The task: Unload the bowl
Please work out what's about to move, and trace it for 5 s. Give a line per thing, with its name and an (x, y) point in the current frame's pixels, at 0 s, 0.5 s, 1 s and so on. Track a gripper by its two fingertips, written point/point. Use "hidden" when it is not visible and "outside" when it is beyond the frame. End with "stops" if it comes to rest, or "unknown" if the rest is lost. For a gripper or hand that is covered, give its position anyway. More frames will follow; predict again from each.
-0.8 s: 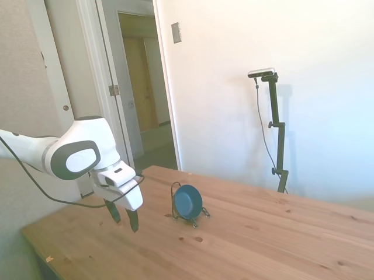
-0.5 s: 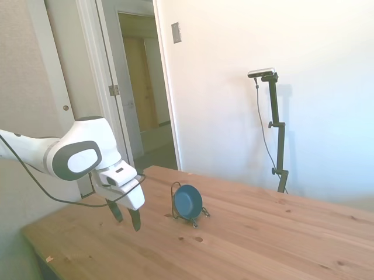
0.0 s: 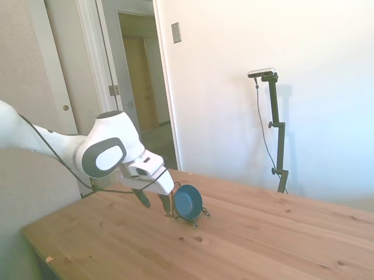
blue bowl: (188, 202) (188, 202) (188, 202) (188, 202) (188, 202) (188, 202) (187, 196) (172, 193) (153, 216) (168, 234) (171, 238)
gripper: (168, 210)/(150, 205) (182, 194)/(161, 191) (183, 197)/(162, 195) (185, 202)/(163, 200) (182, 202)/(169, 201) (178, 202)/(173, 202) (174, 195)/(174, 195) (157, 189)/(157, 189) (140, 215)/(140, 215) (155, 229)/(155, 229) (162, 234)/(162, 234)

